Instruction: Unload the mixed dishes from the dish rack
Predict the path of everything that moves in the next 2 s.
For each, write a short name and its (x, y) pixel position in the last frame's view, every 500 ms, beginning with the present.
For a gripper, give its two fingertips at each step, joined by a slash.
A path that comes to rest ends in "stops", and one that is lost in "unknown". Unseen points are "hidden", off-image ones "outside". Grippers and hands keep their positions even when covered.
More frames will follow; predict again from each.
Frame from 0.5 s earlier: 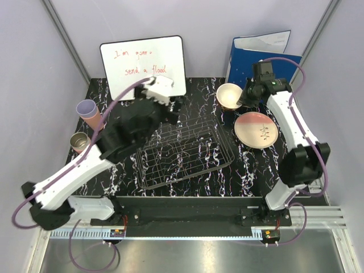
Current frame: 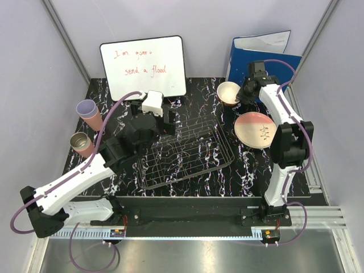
small bowl with cream interior: (229, 94) (224, 104) (223, 107) stops
robot's left gripper: (150, 112)/(173, 116) (152, 118)/(174, 123) (156, 121)/(178, 125) stops
robot's right gripper: (238, 101)/(238, 101) (233, 111)/(233, 111) (232, 114)/(232, 115) (230, 112)/(234, 115) (232, 88)/(241, 94)

